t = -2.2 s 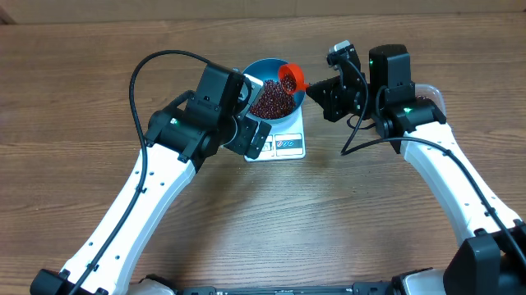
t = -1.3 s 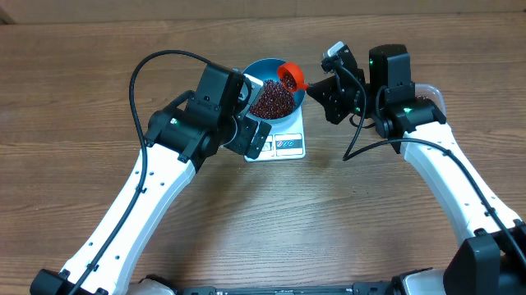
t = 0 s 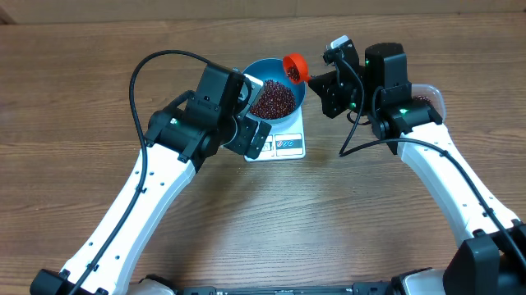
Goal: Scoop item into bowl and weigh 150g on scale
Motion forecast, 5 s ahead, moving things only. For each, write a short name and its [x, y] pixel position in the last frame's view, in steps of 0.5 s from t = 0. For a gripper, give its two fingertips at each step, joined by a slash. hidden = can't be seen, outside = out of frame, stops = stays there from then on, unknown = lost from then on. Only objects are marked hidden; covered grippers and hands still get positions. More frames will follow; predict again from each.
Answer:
red scoop with blue handle: [300, 72] [300, 71] [300, 71] [299, 72] [299, 72] [300, 72] [301, 71] [301, 71] [301, 71] [309, 69] [372, 65]
robot's right gripper: [312, 82]/[312, 82] [312, 81]/[312, 81] [312, 80]/[312, 80] [309, 82]/[309, 82] [311, 82]/[311, 82] [312, 81]/[312, 81] [312, 81]/[312, 81] [312, 81]/[312, 81] [312, 81]/[312, 81] [318, 79]/[318, 79] [395, 68]/[395, 68]

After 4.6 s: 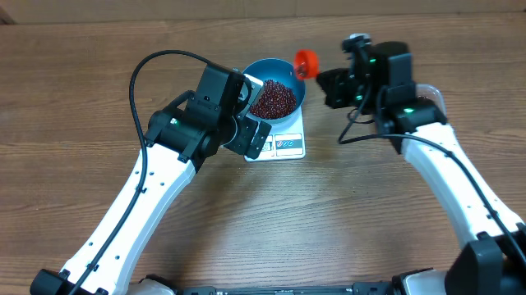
red scoop with blue handle: [311, 69] [381, 64] [409, 71] [421, 81] [432, 91] [439, 87] [436, 88] [415, 103] [402, 115] stops
robot's right gripper: [324, 76]/[324, 76] [400, 71]/[400, 71] [422, 82]/[422, 82] [423, 93]/[423, 93] [437, 100]/[437, 100] [445, 93]/[445, 93] [442, 97]/[442, 97] [416, 103]/[416, 103] [406, 102]/[417, 114] [395, 100]/[426, 119] [399, 100]/[437, 107]

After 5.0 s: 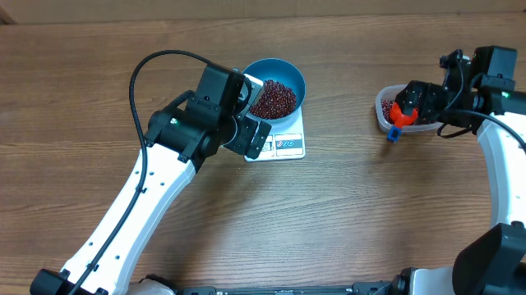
robot's left gripper: [222, 114]/[262, 134] [222, 114]/[262, 134] [222, 114]/[262, 134] [222, 114]/[262, 134] [221, 117]/[261, 137] [213, 124]/[253, 144] [190, 155]/[233, 172] [172, 165]/[217, 175] [162, 171]/[207, 179] [149, 169]/[195, 174] [137, 163]/[186, 167]

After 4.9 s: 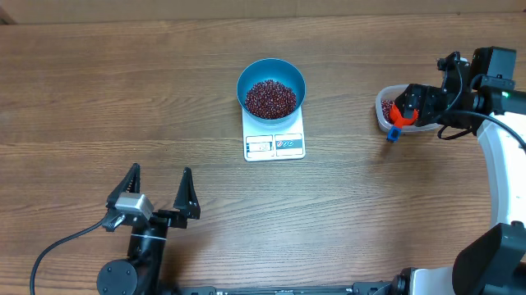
robot's left gripper: [139, 164]/[187, 168] [126, 159]/[177, 163] [142, 161]/[187, 164] [148, 172]/[191, 172] [149, 172]/[193, 174] [146, 172]/[191, 174] [144, 172]/[189, 174] [140, 173]/[185, 173] stops

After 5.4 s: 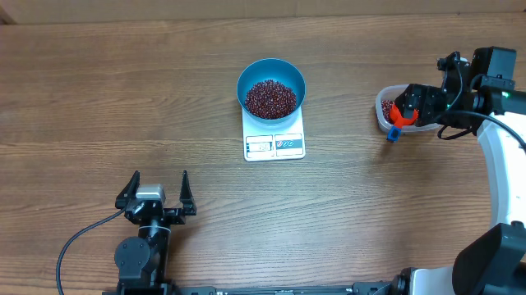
robot's right gripper: [398, 103]/[436, 109] [402, 98]/[441, 104] [400, 71]/[443, 68] [373, 113]/[417, 99] [366, 162]/[409, 149] [364, 171]/[406, 159] stops

